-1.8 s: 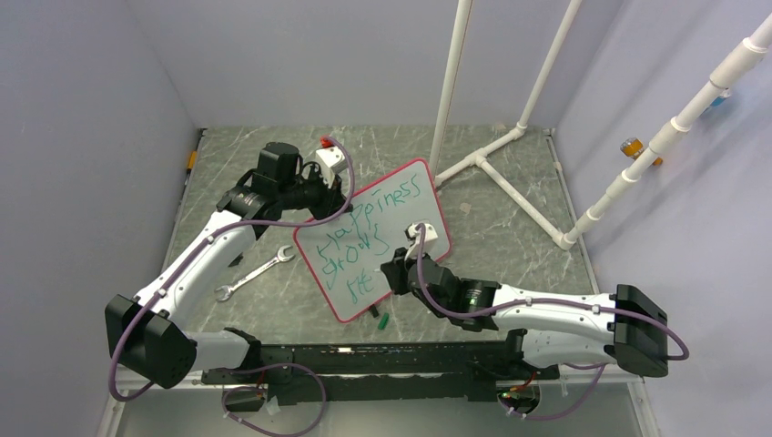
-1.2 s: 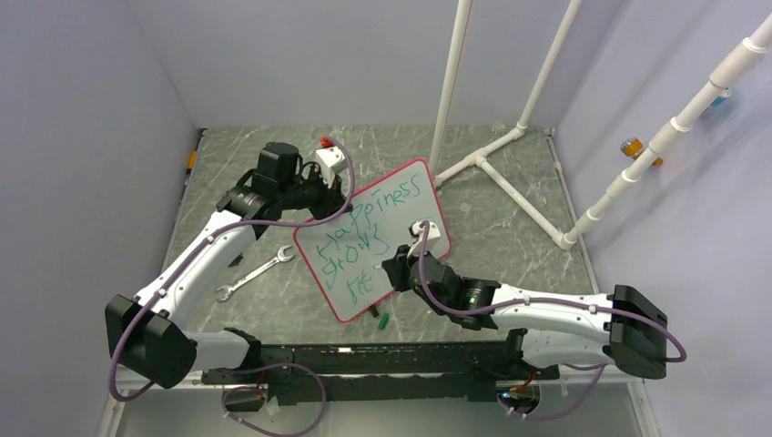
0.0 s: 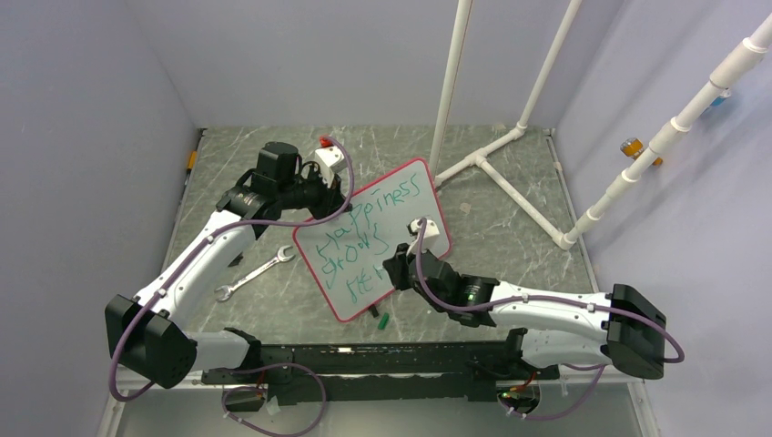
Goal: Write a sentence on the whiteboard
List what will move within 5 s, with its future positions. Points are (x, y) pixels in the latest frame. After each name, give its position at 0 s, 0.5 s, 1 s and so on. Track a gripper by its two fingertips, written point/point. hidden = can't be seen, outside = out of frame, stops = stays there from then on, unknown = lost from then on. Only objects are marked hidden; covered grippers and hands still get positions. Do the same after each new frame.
white marker pen: (397, 267) (402, 261) (406, 264) (406, 268) (406, 265) (407, 260) (402, 263) (405, 267) (417, 259) (448, 245) (465, 244)
robot's right gripper: (386, 260)/(389, 259) (388, 254)/(391, 253) (396, 255)/(399, 254) (396, 262)/(399, 262) (396, 258)/(399, 258) (395, 252)/(398, 252) (390, 256)/(394, 256) (393, 264)/(396, 263) (407, 257)/(410, 256) (439, 231)/(442, 231) (455, 236)/(458, 236)

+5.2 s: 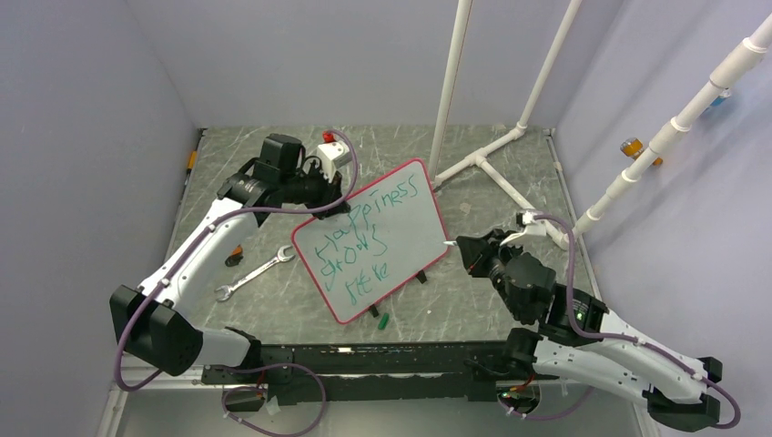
white marker pen: (468, 245) (472, 249) (472, 249) (472, 250) (471, 251) (470, 251) (471, 251) (479, 248) (492, 251) (496, 251) (499, 252)
robot's left gripper: (347, 207)/(349, 208) (344, 209)/(346, 210) (343, 208)/(345, 209) (330, 213)/(337, 219) (327, 212)/(337, 221) (327, 203)/(338, 214) (336, 212)/(345, 222) (382, 288)/(383, 289) (421, 307)/(421, 307) (416, 305)/(416, 305) (408, 291)/(408, 291)
robot's right gripper: (460, 236)/(463, 237) (465, 240)/(468, 241) (465, 241)/(469, 241) (465, 242)/(468, 242) (463, 243)/(467, 244) (463, 244)/(466, 244) (462, 244)/(466, 244) (472, 239)/(476, 240) (487, 243)/(491, 245) stops

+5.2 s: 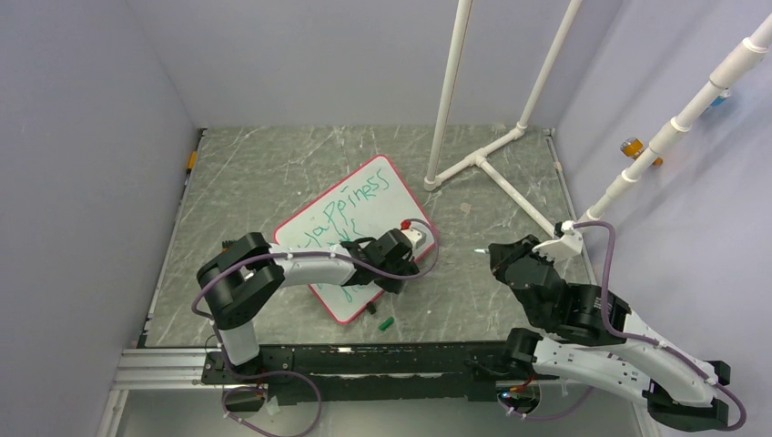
white marker pen: (499, 252) (501, 256) (499, 260) (494, 262) (491, 262) (487, 262) (475, 258) (462, 253) (451, 249) (442, 247) (434, 246)
green marker cap: (386, 324) (386, 324) (386, 324) (386, 324) hidden hidden hidden hidden (394, 270) (396, 266) (397, 261)
robot's left gripper: (399, 285)/(399, 285) (387, 279)/(387, 279) (391, 267)/(392, 268) (363, 304)/(372, 316) (372, 324)/(383, 341) (382, 322)/(391, 335) (394, 327)/(394, 327) (400, 311)/(400, 311) (389, 268)/(389, 268) (395, 258)/(395, 258) (395, 262)/(395, 262)
robot's right gripper: (494, 245)/(497, 246) (496, 248)/(499, 250) (492, 253)/(495, 255) (486, 254)/(489, 256) (480, 256)/(483, 257) (480, 256)/(483, 257) (478, 257)/(482, 258) (460, 251)/(463, 252) (443, 240)/(446, 240) (429, 239)/(432, 239) (426, 238)/(429, 238)

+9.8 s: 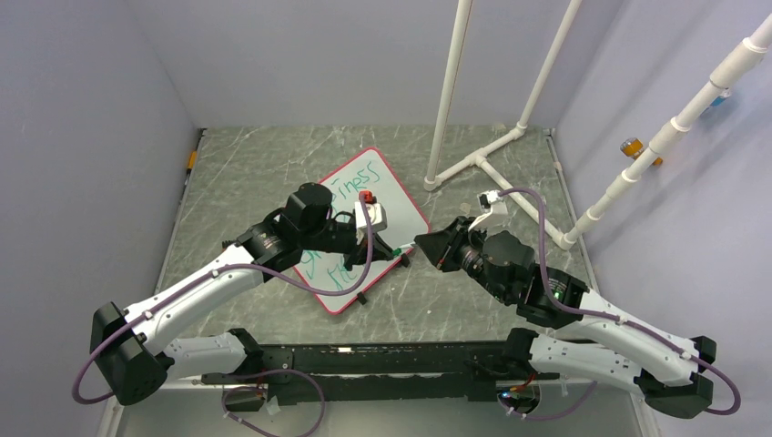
white marker pen: (421, 240) (422, 240) (421, 241) (419, 242) (413, 246) (399, 253) (395, 256) (396, 261) (416, 266) (437, 271) (438, 276)
green marker cap: (394, 252) (394, 252) (394, 252) (392, 253) (387, 258) (379, 270) (381, 280) (387, 284) (407, 288) (426, 293) (428, 296)
robot's left gripper: (392, 255)/(392, 255) (392, 255)/(392, 255) (392, 253)/(392, 253) (392, 254)/(392, 254) (386, 260)/(386, 260) (380, 271)/(380, 271) (380, 280)/(380, 280) (384, 278)/(383, 282) (366, 235)/(378, 269) (322, 223)/(350, 249) (310, 217)/(342, 241)
robot's right gripper: (418, 236)/(421, 236) (422, 235)/(425, 235) (419, 236)/(422, 236) (414, 238)/(417, 238) (401, 244)/(404, 243) (383, 252)/(386, 251) (376, 257)/(379, 255) (376, 254)/(378, 252) (409, 255)/(413, 255) (435, 266)/(438, 267) (436, 270)/(440, 272)

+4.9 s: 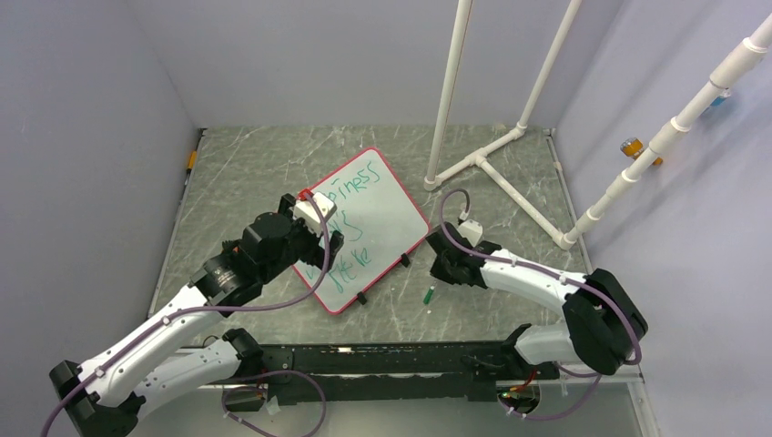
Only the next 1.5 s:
robot's left gripper: (311, 217)/(342, 241) (309, 217)/(340, 241) (294, 214)/(329, 233) (249, 218)/(290, 232)
robot's right gripper: (436, 271)/(439, 273) (432, 262)/(457, 272) (423, 242)/(456, 246) (429, 234)/(459, 233)

